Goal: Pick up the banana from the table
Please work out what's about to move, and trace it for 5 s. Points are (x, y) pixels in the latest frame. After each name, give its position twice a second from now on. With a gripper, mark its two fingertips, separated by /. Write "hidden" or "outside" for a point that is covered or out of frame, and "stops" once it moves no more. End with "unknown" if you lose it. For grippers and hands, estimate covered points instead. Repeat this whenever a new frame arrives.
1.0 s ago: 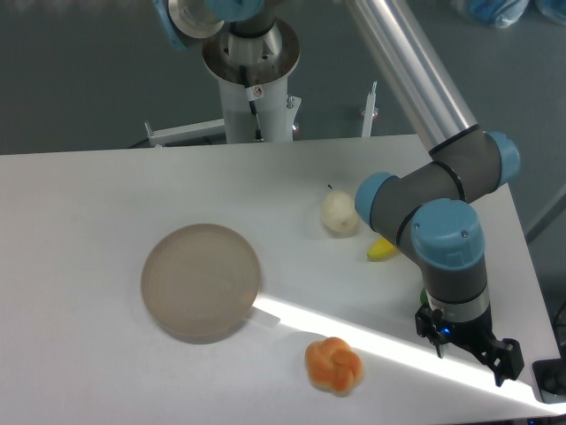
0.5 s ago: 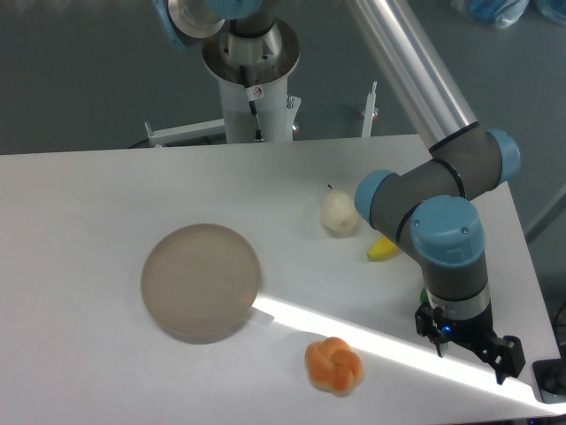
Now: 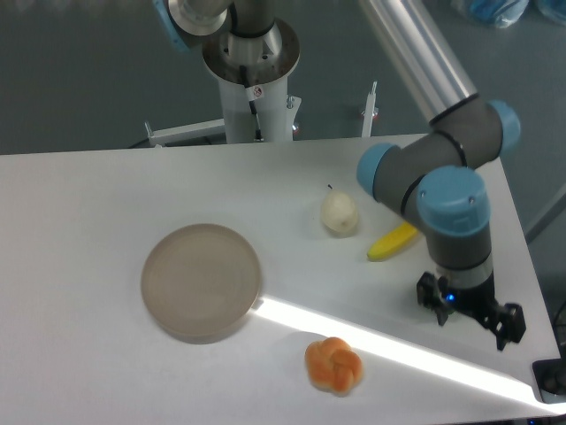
yellow banana: (406, 226) (406, 226) (406, 226) (406, 226) (406, 226) (406, 226) (407, 228) (417, 228) (416, 257) (411, 279) (409, 291)
gripper: (500, 348)/(445, 325) (511, 269)/(459, 247) (492, 219)/(448, 196) (452, 224)/(412, 203) (441, 225)/(401, 204) (435, 232)/(395, 213) (424, 230)/(407, 222) (431, 230)/(417, 223) (442, 259)/(426, 250) (433, 288)/(416, 279) (432, 298)/(415, 288)

